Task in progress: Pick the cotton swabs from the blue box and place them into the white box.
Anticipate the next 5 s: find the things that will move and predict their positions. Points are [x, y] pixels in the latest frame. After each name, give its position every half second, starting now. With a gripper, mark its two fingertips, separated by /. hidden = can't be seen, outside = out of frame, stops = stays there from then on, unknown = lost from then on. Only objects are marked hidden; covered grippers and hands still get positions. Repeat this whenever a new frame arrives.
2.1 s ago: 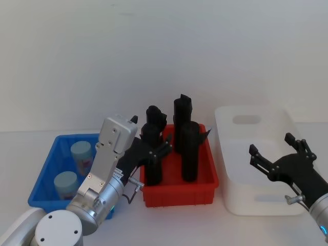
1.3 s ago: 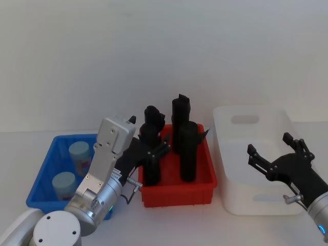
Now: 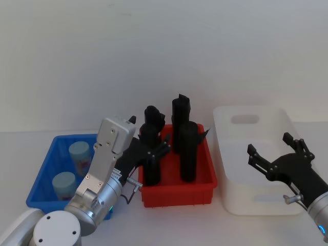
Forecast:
right gripper: [251, 147]/[286, 135] [251, 147]/[286, 135] [251, 147]/[286, 135] [251, 147]/[287, 136] [252, 147]/[288, 136] [251, 147]/[286, 135] [251, 147]/[286, 135] [250, 146]/[286, 134] [243, 145]/[278, 131] [228, 147]/[260, 130] [210, 148]/[240, 128]

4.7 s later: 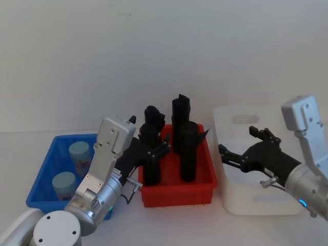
black garbage bag roll: [189, 151] [189, 151] [189, 151] [189, 151] [189, 151] [188, 151] [187, 151] [185, 149] [188, 134] [202, 104] [232, 88]
right gripper: [221, 148]/[252, 130] [203, 148]/[233, 127] [190, 147]/[219, 127] [180, 147]/[207, 126] [175, 144]/[202, 127] [172, 145]/[200, 127] [171, 145]/[196, 129] [174, 141]/[191, 131] [176, 125]/[194, 116] [190, 94]/[211, 89] [221, 78]/[244, 75]

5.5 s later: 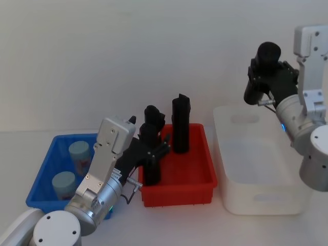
black garbage bag roll: [262, 73] [248, 108] [235, 143] [240, 171] [243, 177] stops
left gripper: [134, 118]/[169, 136] [132, 117]/[167, 135] [131, 116]/[165, 133] [106, 112]/[142, 128] [69, 126]/[106, 139] [57, 148]/[94, 159] [52, 166]/[89, 175] [53, 165]/[89, 174] [53, 163]/[88, 173] [42, 161]/[78, 168] [40, 163]/[76, 169]
right gripper: [253, 62]/[277, 61] [243, 80]/[271, 78] [233, 99]/[266, 94] [229, 105]/[263, 99] stops

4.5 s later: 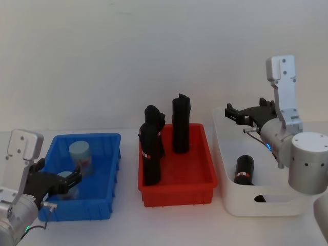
cotton swab jar with light blue lid: [66, 188] [66, 188] [66, 188] [66, 188] [66, 188] [66, 188] [66, 188] [67, 188] [67, 188] [67, 178] [64, 149]
left gripper: [42, 161]/[78, 168] [40, 163]/[76, 169] [43, 165]/[77, 171] [45, 168]/[78, 173] [48, 171]/[81, 177] [51, 174]/[83, 180] [53, 175]/[83, 181] [55, 176]/[80, 181] [56, 176]/[79, 180] [54, 165]/[79, 170] [49, 134]/[74, 138]

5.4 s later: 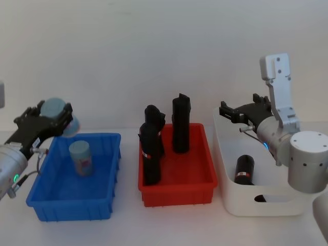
cotton swab jar with light blue lid: [60, 117] [67, 84] [79, 77] [94, 78] [108, 80] [121, 82] [131, 86] [138, 93] [141, 97] [144, 98] [146, 97]
left gripper: [43, 103]/[69, 105] [47, 69]/[74, 71] [60, 62]/[85, 64] [75, 62]/[100, 65] [91, 63]/[115, 67] [104, 65]/[128, 70] [115, 69]/[139, 75] [124, 74]/[147, 81] [128, 79]/[151, 85] [130, 79]/[153, 86] [129, 79]/[154, 87]
right gripper: [223, 104]/[256, 96] [203, 100]/[234, 88] [184, 103]/[212, 84] [165, 111]/[191, 87] [150, 117]/[175, 91] [141, 119]/[165, 93] [137, 120]/[161, 93] [135, 117]/[158, 89] [133, 115]/[157, 89] [139, 113]/[159, 95] [143, 112]/[162, 96]

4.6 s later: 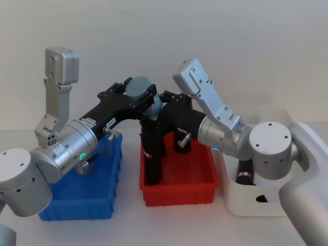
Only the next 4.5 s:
cotton swab jar with light blue lid: [144, 98] [147, 97] [150, 96] [153, 95] [185, 91] [216, 90] [242, 104] [251, 122] [260, 141] [265, 152]
left gripper: [131, 79]/[154, 86] [128, 79]/[154, 87] stops
right gripper: [140, 113]/[159, 96] [143, 112]/[162, 96] [146, 111]/[166, 95] [149, 110]/[169, 94] [177, 105]/[199, 93] [205, 102]/[229, 95] [229, 110]/[254, 107] [233, 115]/[261, 113] [238, 120]/[269, 119] [241, 122]/[273, 122]

